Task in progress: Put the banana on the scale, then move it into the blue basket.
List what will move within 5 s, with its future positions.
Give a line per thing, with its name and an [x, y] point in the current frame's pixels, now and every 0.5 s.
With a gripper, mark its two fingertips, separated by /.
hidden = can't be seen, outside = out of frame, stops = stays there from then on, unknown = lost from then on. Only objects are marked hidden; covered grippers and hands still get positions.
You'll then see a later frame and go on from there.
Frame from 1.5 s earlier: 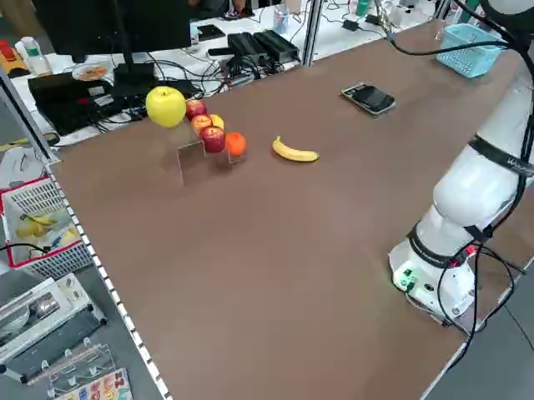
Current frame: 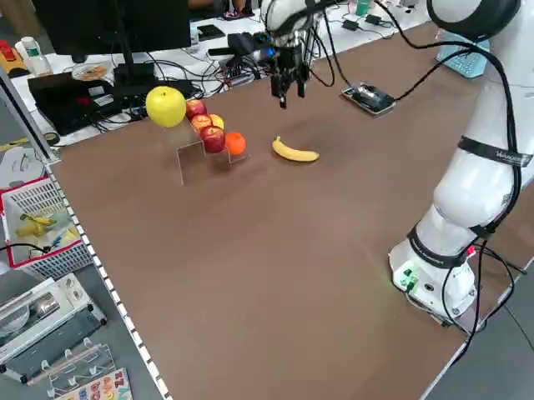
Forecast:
yellow banana: [294, 152] [294, 152] [294, 152] [307, 134] [330, 104] [353, 73] [372, 80] [376, 88] [377, 93] stops
black robot gripper: [284, 107]/[301, 97] [284, 129]/[298, 119] [285, 151]/[296, 141] [300, 141]/[308, 132] [325, 109]/[332, 101] [350, 78]/[355, 70] [368, 84]/[373, 77] [374, 91]/[377, 84] [374, 96]/[378, 88] stops

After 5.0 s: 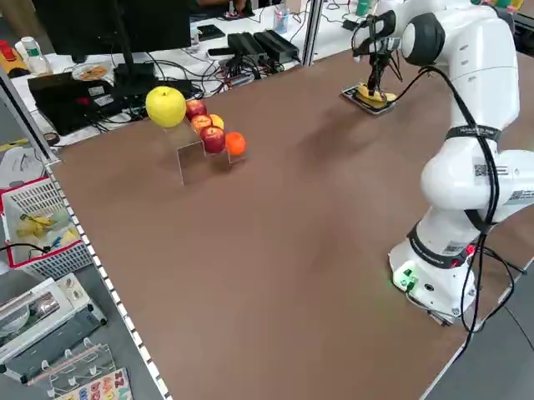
yellow banana: [376, 95] [376, 95] [376, 95] [376, 95] [376, 95] [376, 95] [376, 95] [377, 92] [380, 79] [383, 65] [405, 49]
black robot gripper: [371, 96]/[379, 88] [343, 73]/[354, 64] [314, 49]/[329, 40] [300, 36]/[317, 26] [345, 61]/[353, 54] [371, 80]/[375, 74] [369, 89]/[374, 84] [368, 94]/[373, 88] [371, 81]/[376, 75] [373, 68]/[378, 62] [395, 52]/[400, 45]

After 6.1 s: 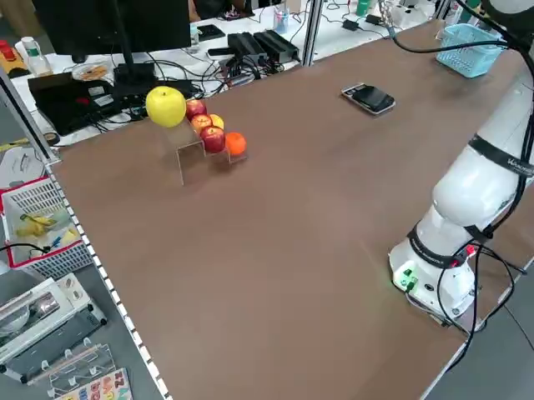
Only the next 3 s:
yellow banana: [482, 8] [482, 19] [482, 29] [469, 49] [463, 57] stops
black robot gripper: [472, 10]/[476, 4] [472, 22]/[476, 15] [471, 33]/[476, 27] [470, 29]/[478, 24] outside outside outside

